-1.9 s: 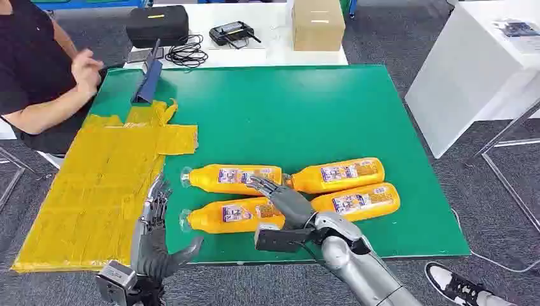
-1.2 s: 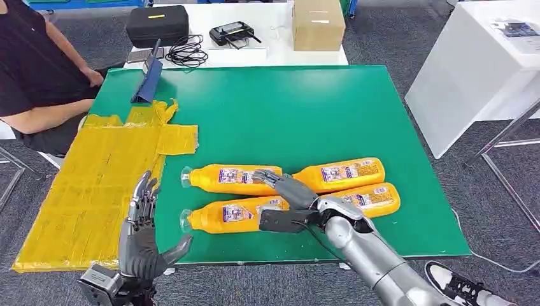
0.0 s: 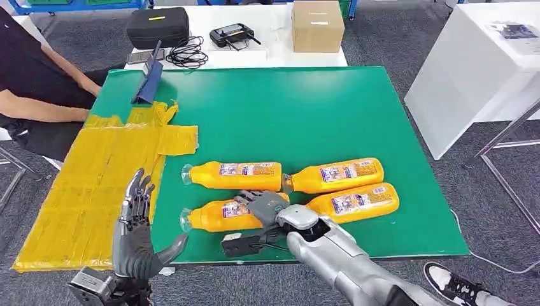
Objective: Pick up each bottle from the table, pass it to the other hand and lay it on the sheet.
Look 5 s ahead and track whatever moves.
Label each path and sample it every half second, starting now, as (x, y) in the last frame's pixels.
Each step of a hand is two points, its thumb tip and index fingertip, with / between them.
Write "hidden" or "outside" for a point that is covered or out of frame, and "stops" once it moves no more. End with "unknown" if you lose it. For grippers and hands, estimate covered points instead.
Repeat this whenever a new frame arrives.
orange detergent bottle: (238, 215) (236, 218) (226, 205) (219, 204) (190, 218) (167, 230) (163, 232) (156, 223) (147, 221) (145, 216) (156, 205)
left robot hand: (186, 236)/(142, 170) (151, 222)/(103, 169) (155, 220)/(107, 171) (171, 231)/(129, 177) (198, 249)/(163, 199) (198, 244)/(174, 194) (194, 243)/(167, 199) (181, 230)/(155, 192) (166, 233)/(157, 194) (158, 231)/(164, 190) (162, 222)/(178, 178)
right robot hand: (256, 228)/(235, 198) (250, 236)/(237, 203) (241, 235)/(238, 193) (229, 238)/(231, 189) (206, 252)/(202, 198) (197, 265)/(182, 209) (196, 269)/(179, 212) (209, 278)/(197, 210) (221, 265)/(210, 198) (237, 244)/(227, 182) (261, 210)/(252, 161)
human hand on the left: (91, 109)/(98, 114) (103, 80)/(111, 85) (100, 81)/(107, 85) (99, 87)/(104, 91) (95, 99)/(100, 104) (96, 95)/(101, 99) (100, 82)/(106, 86) (99, 83)/(106, 87) (97, 91)/(103, 96) (97, 96)/(102, 101) (100, 98)/(104, 104)

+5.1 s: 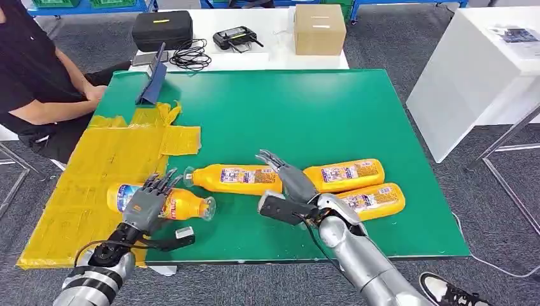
orange detergent bottle: (159, 203) (154, 193) (152, 196) (153, 195) (144, 195) (113, 180) (139, 120) (165, 61) (175, 47) (180, 45) (183, 44)
orange detergent bottle: (336, 176) (336, 176) (336, 176) (336, 176) (336, 176) (338, 176) (341, 175) (344, 173) stops
left robot hand: (163, 220)/(181, 176) (165, 210)/(163, 164) (142, 193)/(147, 147) (93, 170)/(135, 132) (96, 179)/(142, 136) (96, 179)/(145, 135) (93, 178)/(142, 134) (90, 176)/(140, 133) (86, 178)/(134, 137) (81, 181)/(127, 142) (77, 183)/(121, 145)
right robot hand: (266, 203)/(256, 156) (256, 191)/(253, 147) (253, 189)/(255, 151) (254, 192)/(254, 156) (259, 198)/(258, 162) (266, 206)/(263, 165) (272, 203)/(273, 164) (277, 200)/(282, 163) (269, 190)/(274, 151) (258, 179)/(262, 138) (249, 180)/(251, 142)
human hand on the left: (100, 99)/(105, 104) (101, 92)/(106, 97) (95, 104)/(98, 111) (105, 123)/(109, 134) (157, 163)/(174, 180) (136, 161)/(149, 178) (143, 97)/(158, 110) (150, 33)/(167, 42) (129, 32)/(145, 41) (100, 46)/(116, 56) (96, 91)/(101, 97)
human hand on the right: (95, 96)/(107, 89) (95, 94)/(105, 91) (93, 96)/(105, 88) (93, 92)/(105, 86) (97, 83)/(108, 79) (99, 80)/(110, 76) (106, 74)/(118, 70) (113, 69)/(126, 65) stops

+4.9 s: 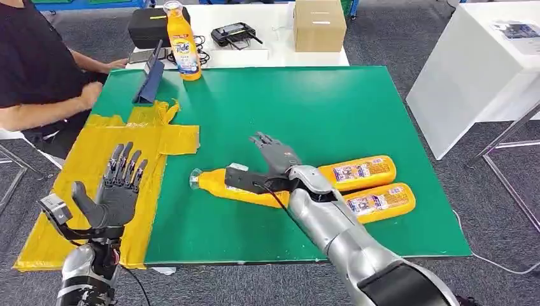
orange detergent bottle: (242, 187) (242, 187) (246, 186) (251, 190) (255, 178) (259, 165) (263, 153) (246, 131) (154, 167) (130, 183) (119, 192)
orange detergent bottle: (364, 206) (364, 206) (364, 206) (367, 213) (368, 214) stops
orange detergent bottle: (348, 175) (347, 174) (352, 178) (354, 182) stops
left robot hand: (78, 183)/(122, 145) (74, 183)/(116, 145) (75, 178)/(117, 141) (87, 168)/(128, 134) (94, 174)/(135, 141) (101, 180)/(141, 148) (108, 186)/(148, 156) (154, 227)/(187, 177) (195, 234)/(179, 196) (186, 231)/(172, 179) (173, 225)/(156, 168)
right robot hand: (249, 178)/(251, 139) (251, 191)/(251, 155) (272, 203)/(281, 173) (277, 205)/(289, 179) (278, 199)/(292, 173) (279, 192)/(295, 167) (280, 186)/(299, 161) (256, 187)/(279, 148) (194, 216)/(208, 167) (186, 228)/(192, 177) (186, 229)/(187, 177)
human hand on the left: (98, 84)/(103, 90) (89, 123)/(94, 128) (89, 123)/(94, 128) (90, 124)/(95, 129) (93, 115)/(98, 120) (95, 106)/(100, 111) (98, 96)/(102, 101) (99, 75)/(106, 79) (94, 55)/(105, 63) (81, 46)/(95, 55) (70, 39)/(87, 50)
human hand on the right: (114, 69)/(128, 61) (112, 74)/(126, 65) (109, 79)/(118, 74) (110, 80)/(118, 78) (100, 78)/(110, 78) (89, 75)/(101, 78) (79, 73)/(93, 78) (75, 80)/(91, 84) (91, 55)/(111, 53) (80, 50)/(100, 57) (72, 47)/(92, 60)

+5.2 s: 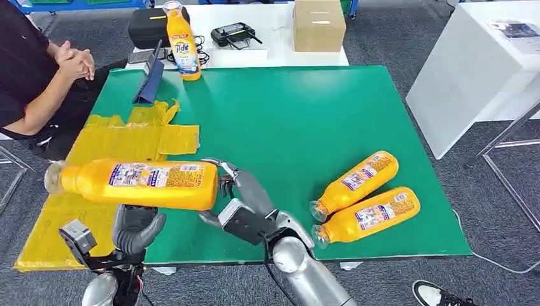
orange detergent bottle: (135, 183) (143, 182) (133, 202) (137, 207) (155, 203) (165, 199) (163, 197) (161, 194) (151, 208) (147, 203) (153, 203)
left robot hand: (162, 216)/(135, 173) (160, 214)/(135, 169) (161, 224)/(152, 167) (181, 236)/(169, 174) (185, 241)/(166, 192) (183, 241)/(162, 199) (170, 231)/(156, 188) (157, 222)/(150, 178) (141, 234)/(136, 192) (96, 234)/(96, 186) (39, 209)/(72, 166)
right robot hand: (200, 213)/(202, 160) (206, 211)/(211, 158) (205, 227)/(207, 178) (192, 251)/(198, 204) (191, 255)/(201, 212) (210, 247)/(224, 201) (259, 219)/(279, 163) (308, 191)/(333, 124) (345, 208)/(368, 142) (370, 240)/(377, 180) (377, 245)/(372, 190)
human hand on the left: (67, 41)/(87, 52) (74, 56)/(95, 58) (72, 46)/(89, 40) (66, 35)/(100, 46) (70, 34)/(95, 35) (71, 31)/(91, 29) (68, 26)/(92, 30) (65, 20)/(93, 30) (49, 30)/(82, 40) (55, 38)/(89, 49) (88, 70)/(112, 78)
human hand on the right: (73, 49)/(93, 63) (76, 57)/(96, 64) (82, 48)/(102, 61) (78, 46)/(97, 61) (83, 40)/(101, 56) (84, 36)/(103, 52) (80, 35)/(102, 50) (75, 34)/(101, 47) (72, 44)/(99, 54) (65, 52)/(96, 65) (48, 68)/(84, 84)

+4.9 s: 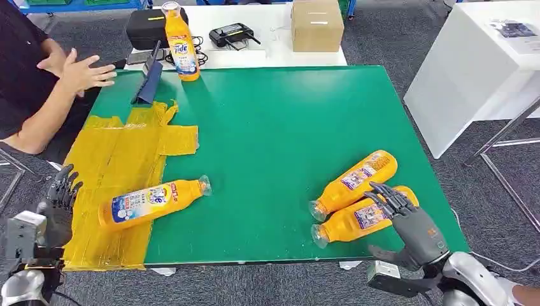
orange detergent bottle: (153, 204) (152, 202) (122, 191) (120, 153) (149, 102) (177, 51) (180, 57) (182, 61) (182, 59) stops
orange detergent bottle: (369, 217) (369, 217) (369, 217) (366, 219) (362, 222) (358, 225) (354, 225) (351, 222) (312, 198) (257, 173) (229, 194)
orange detergent bottle: (356, 183) (356, 183) (356, 183) (356, 183) (356, 183) (355, 183) (351, 181) (347, 180) (343, 178) stops
left robot hand: (40, 207)/(69, 165) (35, 217)/(81, 170) (39, 214)/(91, 163) (47, 210)/(98, 159) (53, 211)/(104, 162) (59, 212)/(111, 164) (69, 204)/(118, 160) (80, 194)/(129, 152) (126, 199)/(163, 152) (182, 214)/(201, 158) (192, 222)/(193, 157)
right robot hand: (370, 248)/(365, 194) (407, 235)/(397, 177) (432, 226)/(418, 174) (424, 226)/(412, 181) (400, 230)/(390, 188) (375, 234)/(369, 194) (371, 231)/(365, 193) (369, 229)/(367, 195) (321, 222)/(332, 190) (254, 219)/(278, 183) (234, 239)/(252, 197)
human hand on the left: (73, 50)/(99, 57) (145, 148)/(166, 160) (145, 180)/(161, 194) (135, 140)/(149, 154) (148, 83)/(163, 94) (162, 25)/(178, 35) (146, 29)/(164, 36) (115, 64)/(125, 69) (96, 89)/(101, 94) (94, 94)/(99, 99) (93, 99)/(98, 104)
human hand on the right: (39, 66)/(78, 87) (85, 76)/(107, 73) (111, 73)/(125, 63) (115, 66)/(129, 61) (114, 62)/(128, 61) (112, 57)/(127, 61) (114, 66)/(127, 68) (116, 72)/(128, 69) (107, 83)/(118, 79) (94, 96)/(102, 94) (93, 98)/(102, 96)

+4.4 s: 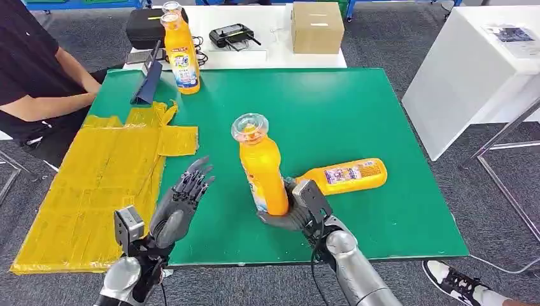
orange detergent bottle: (262, 168) (235, 190) (208, 211) (200, 224) (205, 230) (178, 214) (150, 197) (123, 181) (133, 184) (142, 187) (151, 189)
left robot hand: (180, 213)/(202, 158) (190, 220)/(194, 157) (200, 228)/(186, 156) (199, 229)/(185, 166) (191, 225)/(187, 183) (176, 213)/(169, 183) (162, 202)/(150, 183) (148, 190)/(132, 183) (162, 199)/(156, 185) (176, 208)/(181, 187) (188, 213)/(199, 184)
right robot hand: (258, 215)/(284, 180) (238, 235)/(257, 194) (218, 255)/(231, 209) (216, 264)/(226, 217) (226, 267)/(234, 221) (244, 252)/(248, 207) (261, 237)/(263, 192) (278, 222)/(278, 178) (285, 215)/(285, 169) (292, 208)/(293, 161) (301, 203)/(303, 154)
human hand on the left: (94, 93)/(100, 98) (93, 98)/(99, 103) (92, 104)/(97, 109) (91, 108)/(96, 114) (89, 112)/(94, 118) (89, 108)/(94, 114) (89, 103)/(95, 109) (89, 98)/(95, 104) (84, 114)/(91, 120) (80, 129)/(86, 137) (82, 141)/(89, 149)
human hand on the right: (94, 96)/(102, 94) (93, 98)/(102, 96) (93, 100)/(101, 98) (92, 103)/(100, 102) (89, 107)/(98, 107) (89, 106)/(98, 101) (89, 104)/(99, 96) (89, 102)/(100, 91) (94, 94)/(107, 84) (100, 87)/(115, 76) (105, 80)/(121, 70)

